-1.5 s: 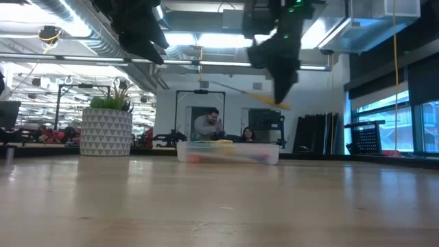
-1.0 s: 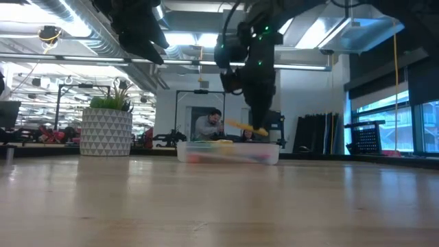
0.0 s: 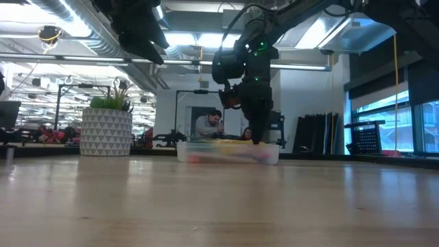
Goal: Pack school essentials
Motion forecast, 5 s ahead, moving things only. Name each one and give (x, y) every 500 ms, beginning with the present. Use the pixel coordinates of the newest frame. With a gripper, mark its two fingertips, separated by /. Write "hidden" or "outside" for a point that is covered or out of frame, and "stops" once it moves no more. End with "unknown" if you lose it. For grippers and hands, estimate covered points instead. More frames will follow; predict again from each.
robot's right gripper: (255, 143)/(256, 144) (257, 143)/(257, 144) (257, 139)/(258, 141) (234, 115)/(236, 118) (230, 115)/(230, 119) (240, 140)/(240, 142) (236, 139)/(235, 142) (234, 139)/(233, 141) (241, 145)/(240, 147) (242, 144)/(240, 147) (248, 144)/(244, 147)

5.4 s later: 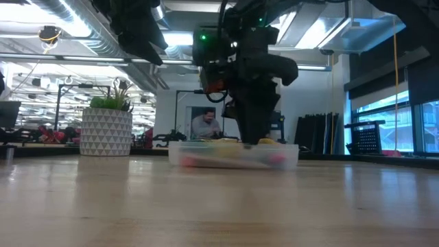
robot's left gripper: (162, 64)/(167, 48) (160, 60)/(161, 41) (157, 48)/(138, 24) (157, 43)/(129, 20) stops
robot's right gripper: (252, 143)/(246, 147) (260, 80)/(257, 87) outside/(319, 15) outside outside outside outside outside outside outside outside

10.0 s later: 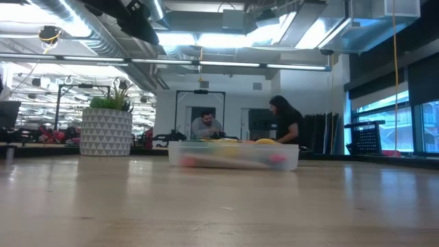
pink patterned eraser: hidden hidden hidden hidden hidden hidden hidden hidden (259, 85) (260, 102) (258, 102)
robot's left gripper: (158, 43)/(130, 20) (158, 43)/(130, 20) (158, 43)/(130, 20) (158, 43)/(130, 20) (158, 43)/(130, 20) (158, 43)/(130, 20) (158, 43)/(130, 20) (158, 43)/(130, 20) (164, 51)/(151, 39) (165, 61)/(162, 51) (165, 61)/(162, 51)
robot's right gripper: outside outside outside outside outside outside outside (337, 51)/(330, 79) (251, 84)/(258, 95) (254, 101)/(256, 110) (252, 101)/(254, 110)

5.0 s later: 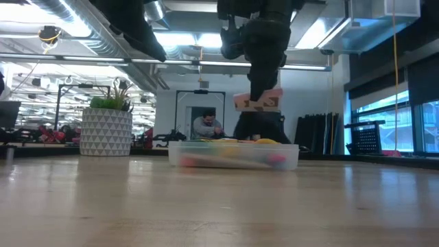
pink patterned eraser: (258, 102) (261, 119) (262, 126) (261, 127) (261, 141) (261, 149) stops
robot's right gripper: (252, 101)/(254, 110) (254, 117)/(252, 123) (257, 130)/(253, 133) (258, 131)/(255, 133) (254, 130)/(253, 133) (242, 101)/(241, 110) (234, 83)/(236, 90) (226, 106)/(225, 116) (221, 118)/(222, 126) (218, 129)/(221, 134) (217, 129)/(218, 137)

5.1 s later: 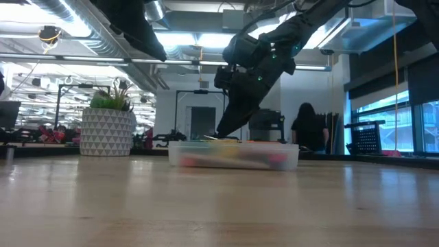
robot's left gripper: (166, 60)/(163, 51) (166, 60)/(163, 51) (166, 60)/(163, 51) (166, 60)/(163, 51) (166, 60)/(163, 51) (160, 69)/(172, 59) (158, 89)/(178, 79) (157, 122)/(181, 118) (149, 149)/(174, 148) (155, 136)/(174, 129) (167, 140)/(184, 131)
robot's right gripper: (218, 130)/(219, 137) (216, 132)/(217, 137) (215, 129)/(214, 138) (222, 114)/(225, 120) (245, 106)/(249, 113) (257, 114)/(260, 117) (269, 120)/(270, 121) (288, 130)/(289, 130) (286, 145)/(286, 145) (280, 132)/(280, 132) (283, 145)/(283, 145)

